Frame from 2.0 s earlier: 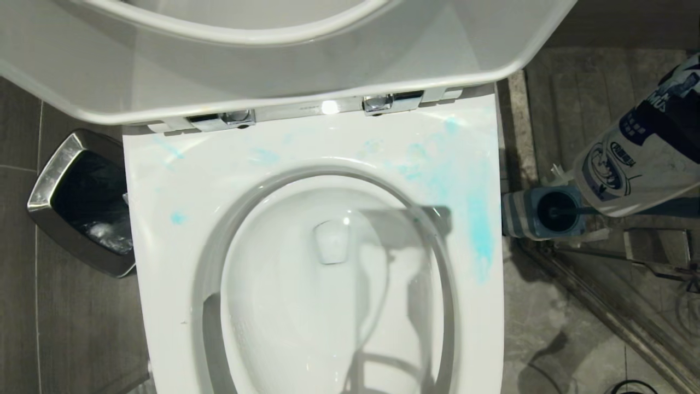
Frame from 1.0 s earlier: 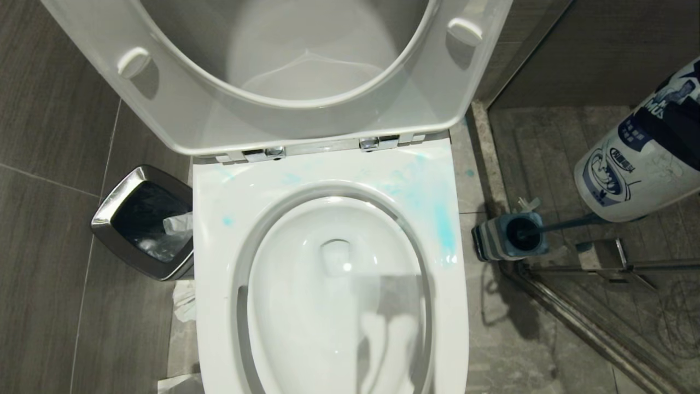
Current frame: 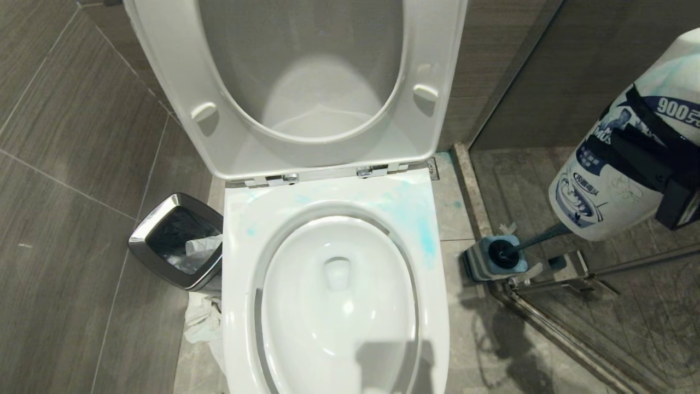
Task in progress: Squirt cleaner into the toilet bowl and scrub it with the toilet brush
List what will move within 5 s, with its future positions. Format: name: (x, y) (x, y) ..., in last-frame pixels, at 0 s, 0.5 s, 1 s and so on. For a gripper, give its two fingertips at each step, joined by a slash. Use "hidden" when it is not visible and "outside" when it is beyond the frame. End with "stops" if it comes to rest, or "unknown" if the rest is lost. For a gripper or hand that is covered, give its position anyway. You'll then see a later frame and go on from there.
white cleaner bottle with orange cap: (633, 138) (604, 138) (572, 134) (524, 119) (465, 119) (447, 133) (435, 133) (404, 130) (402, 132) (419, 120) (420, 122)
blue toilet brush: (541, 240) (534, 244) (528, 249) (523, 253) (523, 253) (523, 253) (523, 253) (523, 253) hidden (523, 253) (523, 253)
robot's right gripper: (615, 132)/(664, 110) (562, 139)/(605, 116) (543, 147)/(583, 124) (499, 131)/(536, 104) (446, 133)/(475, 100) (437, 142)/(451, 104) (434, 142)/(434, 105) (390, 141)/(377, 108) (392, 158)/(375, 130) (402, 147)/(382, 121) (404, 151)/(381, 127)

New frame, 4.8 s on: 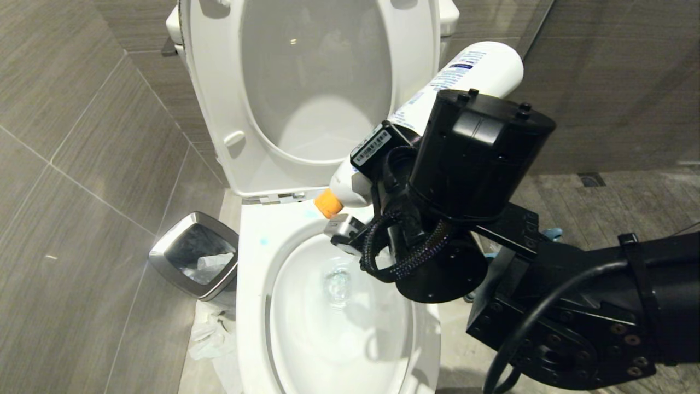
white cleaner bottle with orange cap: (422, 120) (417, 126) (419, 112) (421, 97) (419, 103) (416, 109) (413, 116) (419, 138) (425, 161) (475, 131) (525, 101)
robot's right gripper: (405, 151)/(382, 127) (398, 156)/(375, 131) (399, 159)/(371, 138) (400, 131)/(376, 103) (395, 141)/(370, 113) (395, 147)/(371, 120) (392, 151)/(367, 125) (394, 159)/(369, 133) (401, 175)/(393, 141) (421, 140)/(439, 102) (459, 91)/(492, 51)

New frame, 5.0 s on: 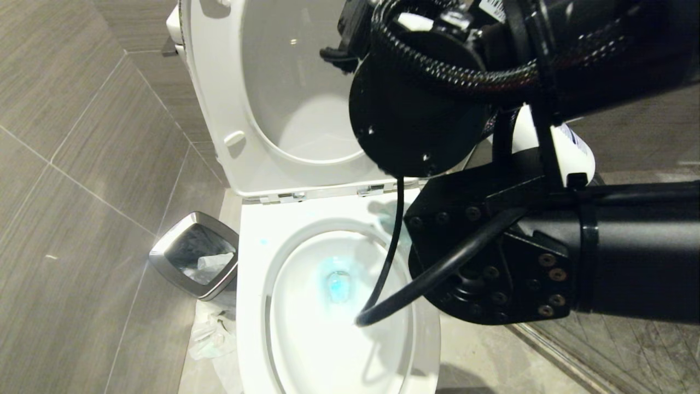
white cleaner bottle with orange cap: (525, 101) (569, 32) (651, 13) (618, 27) (586, 41) (559, 63) (553, 118) (541, 159) (510, 180) (486, 172) (477, 172)
robot's right gripper: (459, 91)/(492, 51) (520, 42)/(567, 3) (541, 4)/outside (485, 13)/outside (524, 9)/outside (552, 44)/(579, 37) (537, 112)/(563, 105) (522, 166)/(546, 158) (493, 174)/(516, 167) (468, 164)/(491, 160) (465, 166)/(487, 161)

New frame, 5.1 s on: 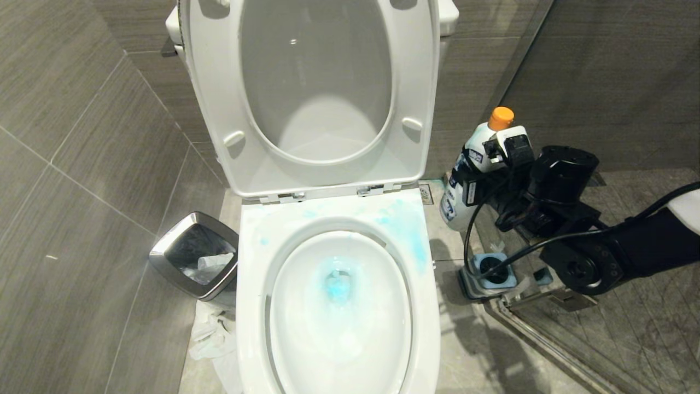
white cleaner bottle with orange cap: (476, 172) (464, 182) (476, 182) (474, 185) (473, 183) (468, 175) (464, 167) (460, 163) (456, 162) (454, 166) (453, 170)
robot's right gripper: (463, 166)/(484, 161) (453, 174)/(473, 170) (467, 177)/(486, 172) (466, 183)/(485, 179) (470, 181)/(488, 177) (467, 170)/(486, 166) (457, 163)/(475, 158) (446, 159)/(463, 153) (442, 154)/(459, 148) (441, 157)/(458, 151) (441, 160)/(458, 154)

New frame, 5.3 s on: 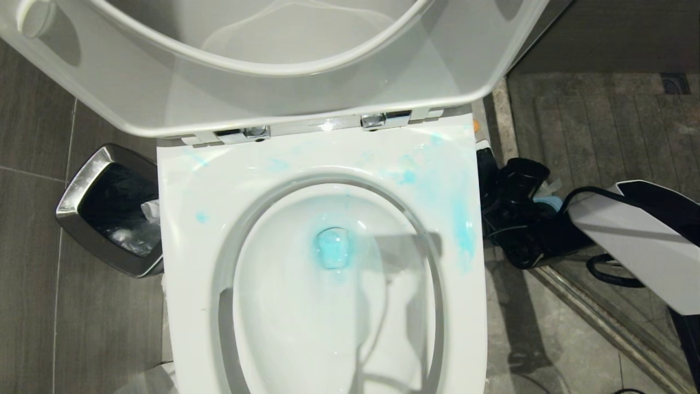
robot's right gripper: (441, 162)/(458, 156) (440, 161)/(457, 154) (438, 158)/(455, 152) (433, 163)/(460, 153) (431, 172)/(466, 159) (428, 186)/(466, 171) (425, 192)/(463, 175) (438, 183)/(480, 169) (474, 166)/(526, 153) (494, 166)/(552, 146) (522, 228)/(574, 198)

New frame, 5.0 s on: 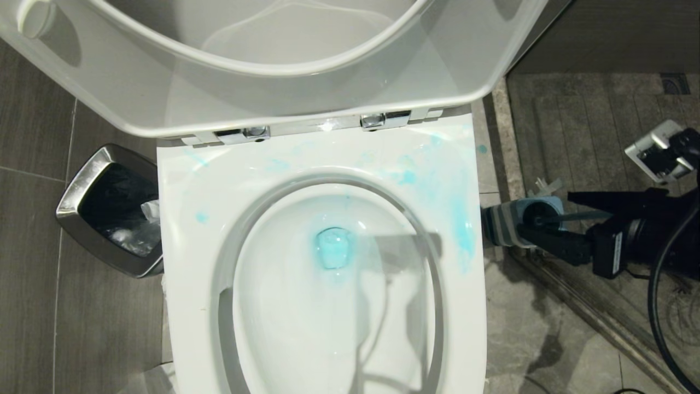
blue toilet brush: (612, 213) (612, 213) (612, 213) (612, 213) (612, 213) (612, 213) (612, 209) (610, 199) (610, 199) (607, 195) (604, 191)
robot's right gripper: (522, 228)/(574, 198) (578, 303)/(635, 268) (606, 317)/(677, 284) (610, 287)/(684, 269) (591, 270)/(661, 253) (579, 235)/(648, 219) (556, 217)/(622, 201) (554, 198)/(620, 181) (553, 197)/(620, 181) (569, 185)/(609, 176) (586, 177)/(597, 174)

